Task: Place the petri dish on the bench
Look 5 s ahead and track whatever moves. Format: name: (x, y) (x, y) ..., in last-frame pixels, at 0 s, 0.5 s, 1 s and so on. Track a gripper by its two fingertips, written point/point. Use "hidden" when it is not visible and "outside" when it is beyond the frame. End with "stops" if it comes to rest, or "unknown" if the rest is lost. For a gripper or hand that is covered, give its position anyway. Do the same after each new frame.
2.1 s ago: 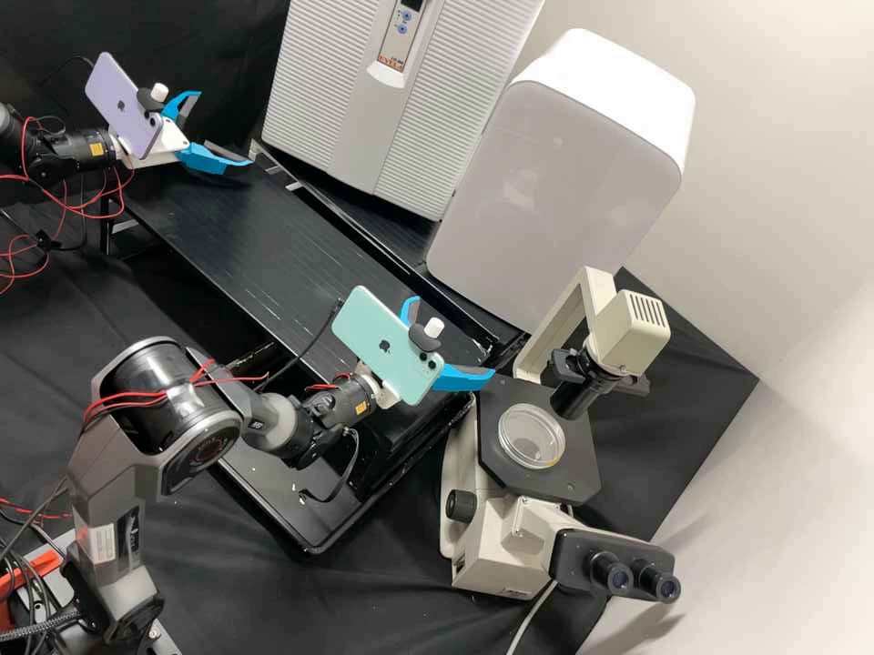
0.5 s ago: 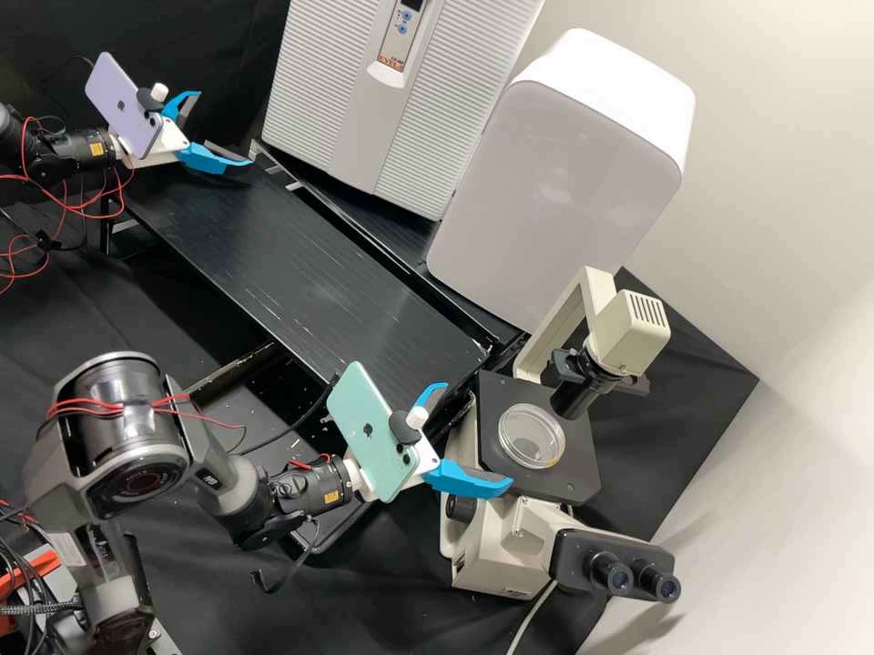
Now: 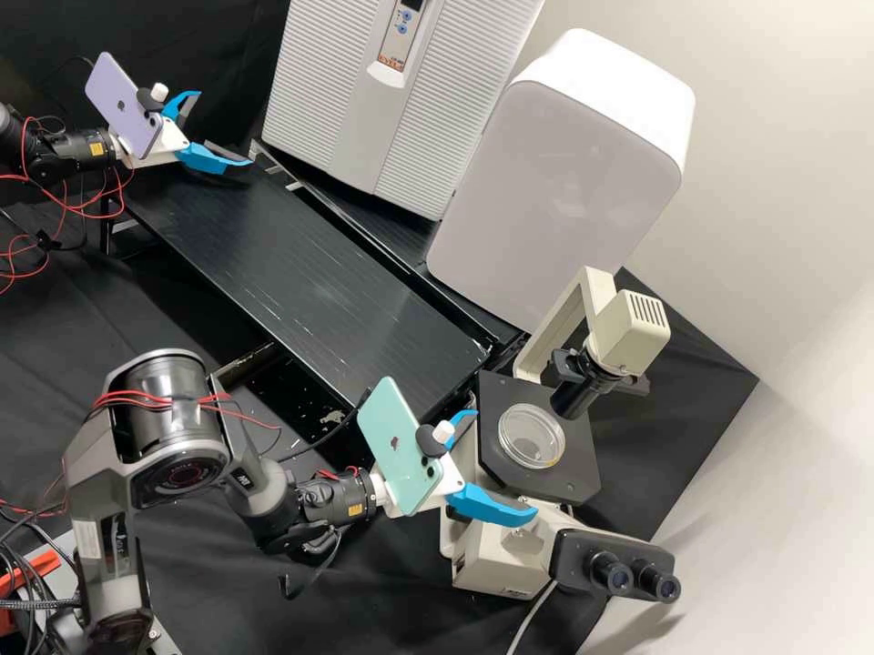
right gripper: (478, 412)/(538, 510) (489, 416)/(548, 521) (498, 404)/(550, 514) (493, 394)/(550, 498) (488, 383)/(549, 481) (483, 378)/(548, 470) (482, 387)/(545, 477) (484, 378)/(552, 469) (485, 385)/(554, 476) (486, 390)/(555, 483) (486, 386)/(562, 475)

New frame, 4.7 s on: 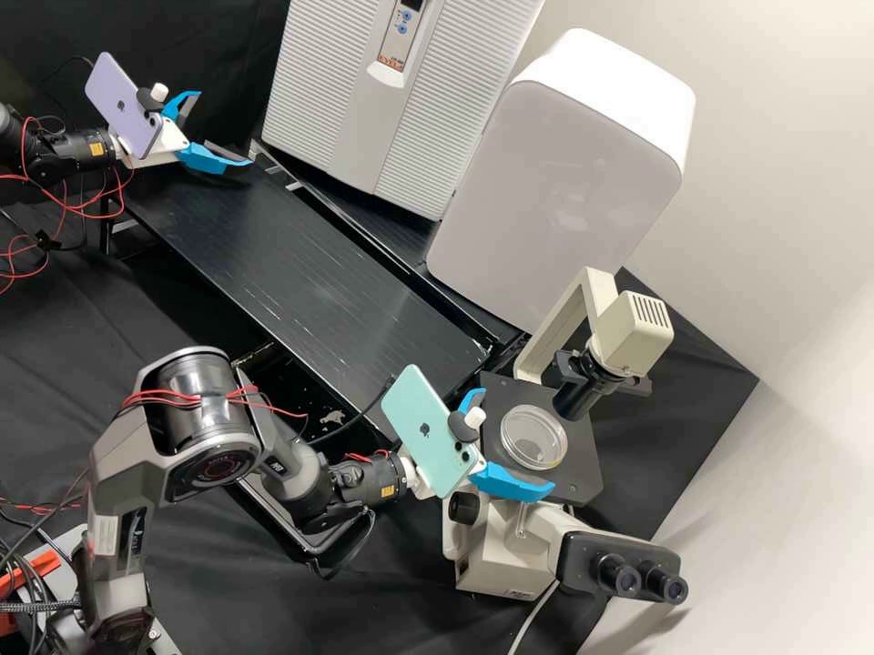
right gripper: (486, 390)/(556, 484) (486, 383)/(565, 468) (516, 405)/(578, 490) (522, 404)/(583, 493) (516, 397)/(580, 499) (497, 396)/(561, 494) (505, 397)/(569, 491) (511, 398)/(574, 488) (505, 394)/(569, 487) (510, 397)/(569, 485) (518, 403)/(569, 482)

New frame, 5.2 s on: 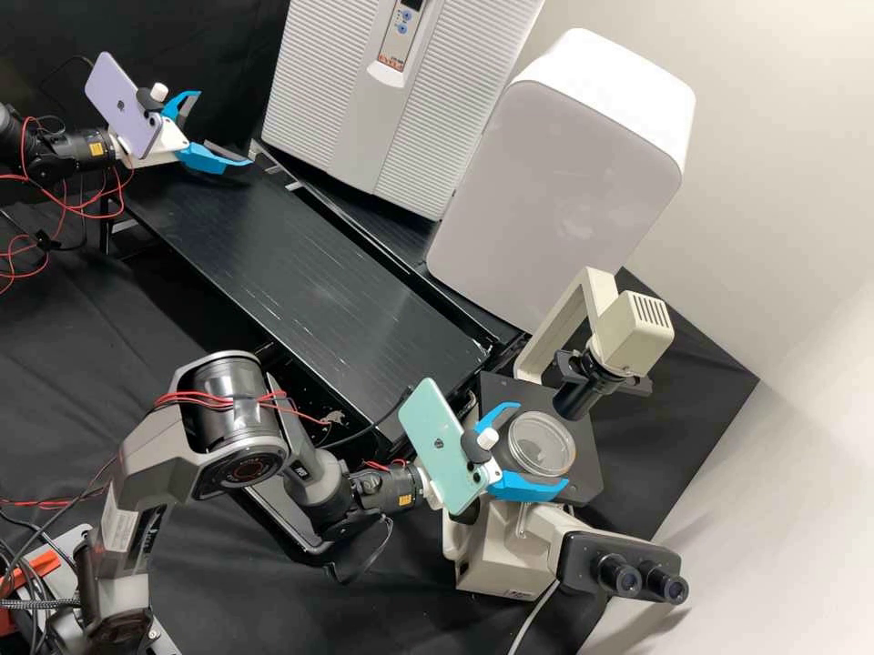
clear petri dish: (541, 445) (542, 446) (496, 408) (470, 394) (427, 367) (380, 336) (410, 361) (409, 357) (403, 352) (397, 353) (393, 353)
right gripper: (522, 405)/(569, 480) (523, 409)/(560, 473) (479, 375)/(519, 433) (452, 363)/(492, 418) (405, 338)/(452, 385) (354, 310)/(408, 347) (387, 335)/(437, 374) (385, 331)/(436, 369) (378, 326)/(431, 366) (373, 327)/(427, 368) (369, 327)/(423, 370)

